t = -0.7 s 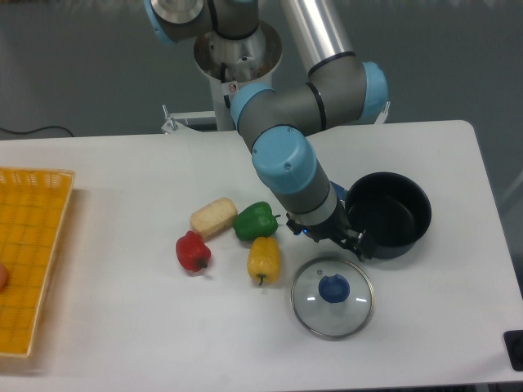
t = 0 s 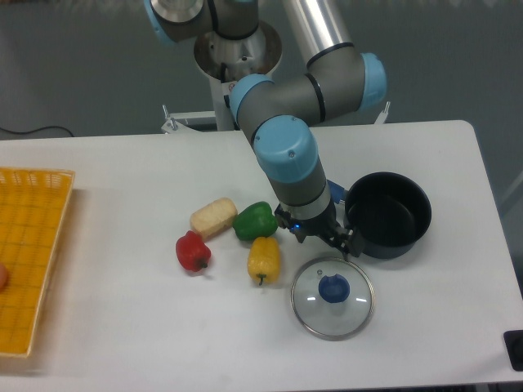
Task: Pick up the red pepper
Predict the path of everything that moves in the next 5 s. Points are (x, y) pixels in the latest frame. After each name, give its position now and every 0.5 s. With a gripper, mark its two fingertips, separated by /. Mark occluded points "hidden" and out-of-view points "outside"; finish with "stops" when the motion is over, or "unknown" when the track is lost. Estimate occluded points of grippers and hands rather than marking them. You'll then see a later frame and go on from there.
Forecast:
gripper: (350, 256)/(307, 238) (336, 256)/(290, 245) (303, 253)/(257, 250) (257, 246)/(212, 255) (226, 239)/(183, 252) (218, 246)/(177, 256) (216, 248)/(175, 258) (216, 250)/(176, 261) (215, 252)/(176, 261) (213, 254)/(182, 262) (210, 258)/(186, 264)

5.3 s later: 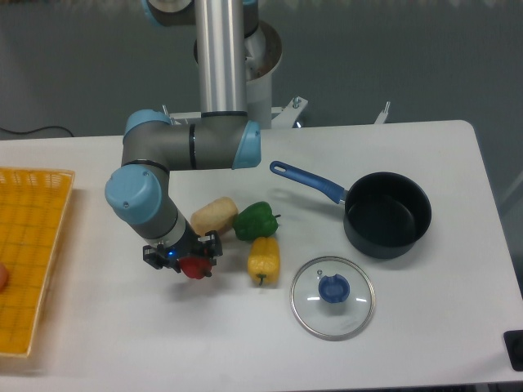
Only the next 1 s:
red pepper: (195, 259) (206, 252) (241, 239)
gripper: (210, 264)/(185, 270) (219, 258)/(194, 257) (256, 253)/(230, 246)

